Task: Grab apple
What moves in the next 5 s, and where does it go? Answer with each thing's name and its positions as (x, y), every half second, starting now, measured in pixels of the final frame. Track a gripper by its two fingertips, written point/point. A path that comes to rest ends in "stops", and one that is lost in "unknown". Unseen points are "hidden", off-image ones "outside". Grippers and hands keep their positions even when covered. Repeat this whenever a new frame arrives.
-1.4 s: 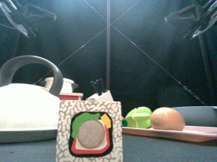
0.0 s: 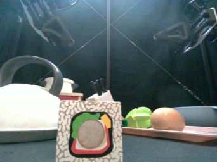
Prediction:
left gripper: (55, 45)/(72, 44) (74, 72)/(78, 72) (83, 91)/(83, 90) (92, 110)/(88, 108) (94, 117)/(86, 114) (93, 121)/(83, 117) (93, 123)/(84, 119) (92, 123)/(86, 120) (94, 120)/(90, 118) (99, 118)/(95, 116) (102, 121)/(95, 118)
right gripper: (154, 38)/(176, 51) (155, 39)/(177, 53) (155, 39)/(177, 53) (155, 40)/(177, 53) (155, 40)/(177, 54) (155, 41)/(177, 54) (154, 42)/(176, 55) (154, 42)/(176, 55) stops

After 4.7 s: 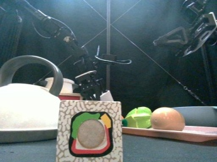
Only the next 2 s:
left gripper: (101, 118)/(96, 116) (102, 123)/(95, 119) (102, 124)/(95, 121) (103, 127)/(95, 123) (102, 127)/(97, 124)

